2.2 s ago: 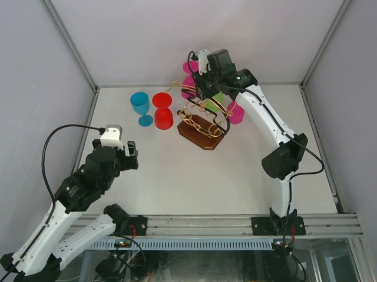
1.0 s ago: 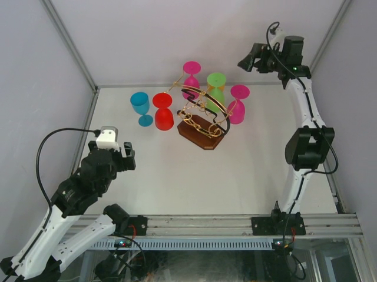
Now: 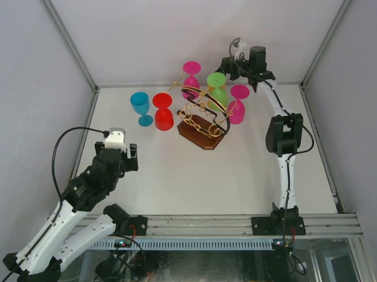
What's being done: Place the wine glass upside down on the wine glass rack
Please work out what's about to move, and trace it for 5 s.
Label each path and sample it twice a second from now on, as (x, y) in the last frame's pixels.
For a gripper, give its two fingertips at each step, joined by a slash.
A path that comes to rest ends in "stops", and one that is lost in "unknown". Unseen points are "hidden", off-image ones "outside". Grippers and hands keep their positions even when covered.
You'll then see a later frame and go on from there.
robot's right gripper: (213, 76)/(225, 71) (210, 79)/(222, 73) (208, 81)/(219, 74) (208, 81)/(220, 74) (208, 81)/(219, 74) (226, 74)/(238, 70) (237, 85)/(250, 84) (226, 101)/(237, 96) (222, 100)/(232, 91) (216, 103)/(225, 91) (215, 99)/(224, 88)

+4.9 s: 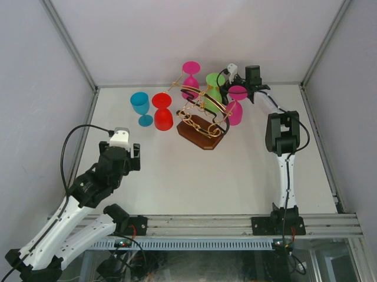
yellow wine glass: (216, 94) (216, 94) (216, 94) (217, 92) (226, 88) (246, 84) (264, 88) (272, 103) (254, 132) (221, 155) (205, 146)
robot's left gripper: (116, 153)/(137, 154) (116, 152)/(137, 154) (116, 152)/(137, 154) (116, 152)/(137, 154) (116, 152)/(137, 154) (116, 152)/(137, 154) (116, 152)/(137, 153) (122, 146)/(144, 149) (133, 142)/(153, 145) (152, 148)/(168, 151) (167, 153)/(181, 157)
robot's right gripper: (215, 100)/(224, 88) (212, 99)/(220, 88) (209, 94)/(218, 84) (210, 92)/(217, 83) (219, 89)/(228, 82) (239, 85)/(252, 80) (260, 84)/(276, 82) (264, 102)/(283, 100) (245, 135)/(263, 128) (210, 163)/(223, 149) (191, 152)/(205, 139)

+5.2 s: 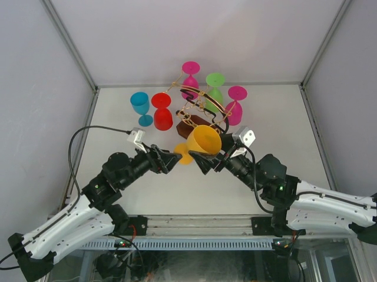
yellow wine glass: (200, 143) (197, 143) (187, 153) (177, 163) (170, 171) (173, 179) (181, 190) (182, 193) (182, 193) (183, 195) (184, 197)
robot's left gripper: (170, 152)/(181, 155) (176, 150)/(177, 151) (169, 150)/(169, 150) (148, 152)/(148, 152) (147, 155)/(147, 155) (151, 156)/(151, 156) (169, 167)/(169, 167) (173, 169)/(173, 169) (173, 169)/(173, 169) (175, 171)/(175, 171) (177, 172)/(177, 172)
robot's right gripper: (190, 151)/(204, 136) (187, 151)/(200, 136) (188, 162)/(204, 140) (209, 171)/(224, 152) (215, 170)/(229, 148) (210, 176)/(220, 150) (207, 184)/(212, 157) (198, 179)/(197, 159) (192, 173)/(190, 158) (185, 174)/(183, 159) (179, 171)/(178, 164)

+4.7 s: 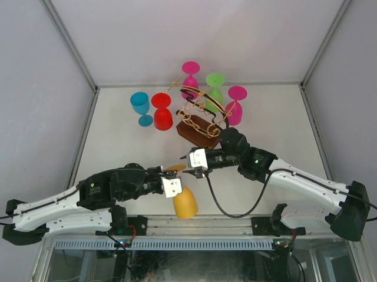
yellow wine glass: (184, 197) (184, 197) (179, 195) (182, 190) (178, 179) (173, 176) (170, 176) stops
robot's left gripper: (177, 172)/(177, 172) (177, 171)/(177, 171) (169, 157)/(175, 173) (158, 151)/(173, 169) (154, 151)/(170, 166) (166, 150)/(182, 165) (178, 155)/(188, 164) (186, 161)/(186, 161) stops
robot's right gripper: (182, 171)/(180, 160) (177, 171)/(176, 168) (179, 166)/(179, 166) (188, 165)/(188, 165) (191, 155)/(191, 155) (187, 154)/(187, 153) (185, 156)/(185, 155) (185, 157)/(185, 157) (186, 158)/(186, 156) (199, 171)/(204, 156) (211, 161)/(219, 146)

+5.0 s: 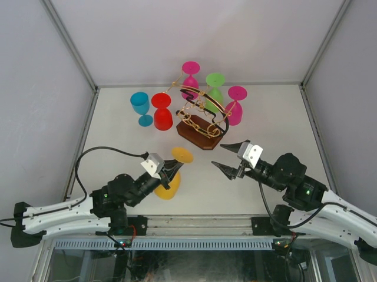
yellow wine glass: (170, 177) (173, 170) (178, 172) (183, 171) (189, 160) (195, 142) (193, 137) (190, 132) (189, 129) (184, 124) (178, 119)
red wine glass: (162, 112) (162, 112) (162, 112) (162, 112) (162, 112) (162, 112) (162, 112) (162, 112) (162, 111) (160, 104) (158, 97)
pink wine glass: (235, 106) (235, 106) (235, 106) (235, 106) (235, 106) (235, 106) (235, 106) (235, 106) (235, 107) (232, 109) (227, 112)
robot's left gripper: (183, 161)/(183, 161) (181, 151)/(181, 151) (189, 155)/(189, 155) (192, 156)/(192, 156) (196, 147)/(196, 147) (201, 129)/(201, 129) (200, 122)/(200, 122) (195, 118)/(195, 118) (194, 116)/(194, 116) (189, 110)/(189, 110) (178, 102)/(178, 102)
robot's right gripper: (212, 161)/(219, 146) (216, 159)/(223, 145) (217, 161)/(225, 146) (218, 143)/(229, 126) (234, 130)/(247, 118) (236, 138)/(249, 126) (236, 140)/(249, 127) (235, 141)/(247, 128) stops

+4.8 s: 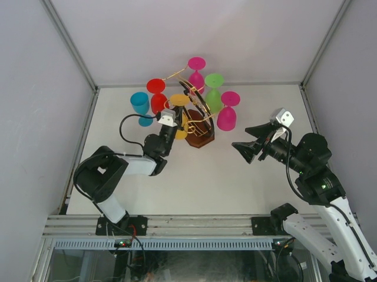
yellow wine glass: (179, 118) (176, 120) (173, 126) (172, 121) (170, 116) (169, 112) (162, 110) (157, 109) (155, 114) (156, 119) (159, 117)
gold wire rack with wooden base: (196, 114) (193, 113) (193, 113) (192, 112) (191, 111) (190, 111) (188, 110) (186, 109) (183, 110) stops
red wine glass: (158, 98) (156, 96) (156, 96) (156, 94) (156, 92) (157, 90) (157, 87) (156, 86) (153, 88) (149, 92) (148, 94)
green wine glass: (214, 94) (212, 95) (212, 95) (212, 95) (211, 94) (211, 94) (209, 95) (208, 96) (204, 94) (201, 93) (201, 92)
pink wine glass: (196, 77) (197, 77) (197, 77) (198, 76) (198, 76) (199, 75) (199, 75) (199, 75) (193, 75) (186, 75) (184, 75)
pink wine glass: (228, 112) (225, 114) (224, 114) (223, 114) (222, 114) (221, 114) (217, 115) (214, 116) (214, 114) (214, 111) (215, 110)
blue wine glass: (141, 107) (141, 107) (141, 107) (141, 107) (141, 107) (141, 107) (141, 107) (141, 107) (139, 108) (137, 110) (135, 111)
robot's left gripper: (181, 103)/(181, 103) (177, 105)/(177, 105) (175, 111)/(175, 111) (176, 110)/(176, 110) (175, 104)/(175, 104) (169, 98)/(169, 98) (161, 96)/(161, 96) (155, 95)/(155, 95) (153, 99)/(153, 99) (157, 105)/(157, 105) (159, 106)/(163, 107)

